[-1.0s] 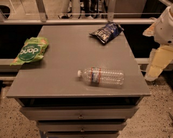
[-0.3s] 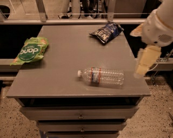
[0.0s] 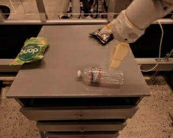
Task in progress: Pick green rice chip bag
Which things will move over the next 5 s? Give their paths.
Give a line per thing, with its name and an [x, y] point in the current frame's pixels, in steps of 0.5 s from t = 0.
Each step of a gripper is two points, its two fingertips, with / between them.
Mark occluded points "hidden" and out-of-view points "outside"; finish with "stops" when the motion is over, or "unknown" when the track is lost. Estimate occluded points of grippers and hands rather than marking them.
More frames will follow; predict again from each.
green rice chip bag: [31, 51] [31, 51] [31, 51] [31, 51] [31, 51] [30, 51] [29, 51] [28, 50] [26, 49] [26, 47] [27, 46]
robot gripper: [112, 69]/[101, 31] [97, 64]/[84, 25] [86, 61]/[72, 20] [72, 58]/[64, 21] [56, 56]/[52, 23] [42, 58]/[42, 28] [34, 64]/[35, 35] [31, 64]/[31, 39] [26, 61]/[26, 46] [25, 59]/[25, 49] [26, 56]/[26, 51]

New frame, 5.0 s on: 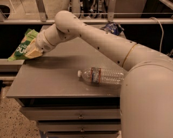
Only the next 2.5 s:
green rice chip bag: [27, 46] [36, 43] [44, 39] [49, 34] [51, 26] [53, 20]
robot gripper: [26, 56]/[26, 51] [32, 44]/[32, 41] [39, 35]/[39, 32] [43, 26]/[44, 22] [46, 12]/[47, 9] [49, 3]/[49, 0]

